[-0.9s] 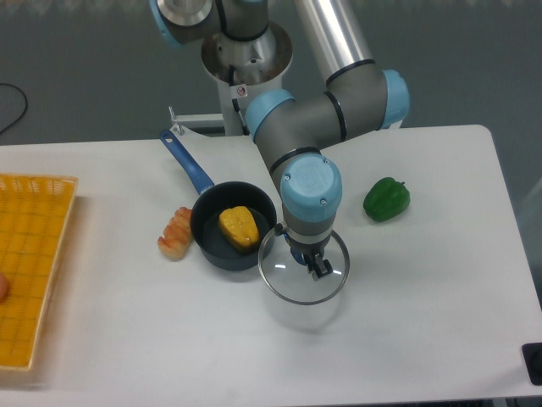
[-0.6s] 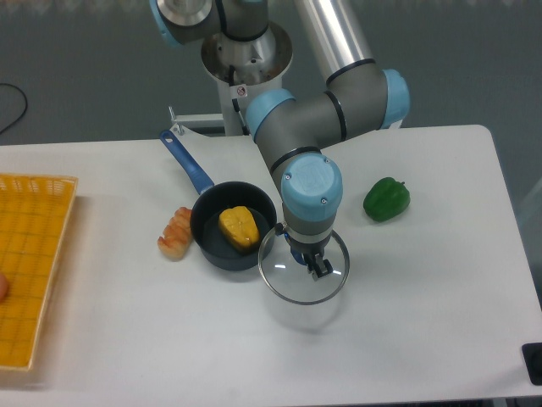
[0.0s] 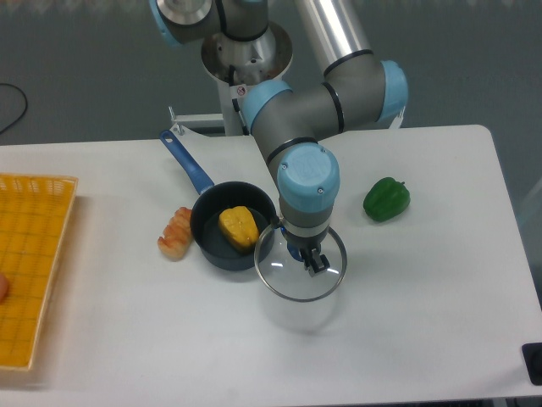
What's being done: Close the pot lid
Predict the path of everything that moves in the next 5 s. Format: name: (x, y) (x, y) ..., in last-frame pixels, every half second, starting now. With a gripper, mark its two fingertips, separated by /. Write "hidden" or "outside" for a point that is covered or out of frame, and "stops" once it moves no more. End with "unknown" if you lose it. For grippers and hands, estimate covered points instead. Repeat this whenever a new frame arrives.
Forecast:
glass pot lid with blue knob: (301, 262) (274, 250) (255, 227) (247, 218) (241, 214) (238, 213) (236, 214) (234, 217) stops
gripper: (311, 265)/(297, 236) (283, 254)/(271, 225) (264, 232)/(253, 203) (247, 222)/(238, 193) (246, 220)/(237, 191) (241, 220)/(231, 192) (241, 220)/(231, 192) (238, 225)/(228, 197) (235, 226)/(225, 198) (235, 226)/(226, 198) (240, 228)/(228, 191)

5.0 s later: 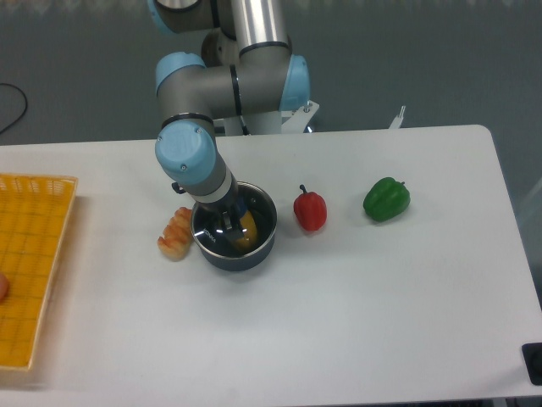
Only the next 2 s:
gripper: (240, 228)/(228, 191) (239, 231)/(227, 191) (249, 247)/(233, 205) (276, 252)/(258, 209) (300, 243)/(282, 201)

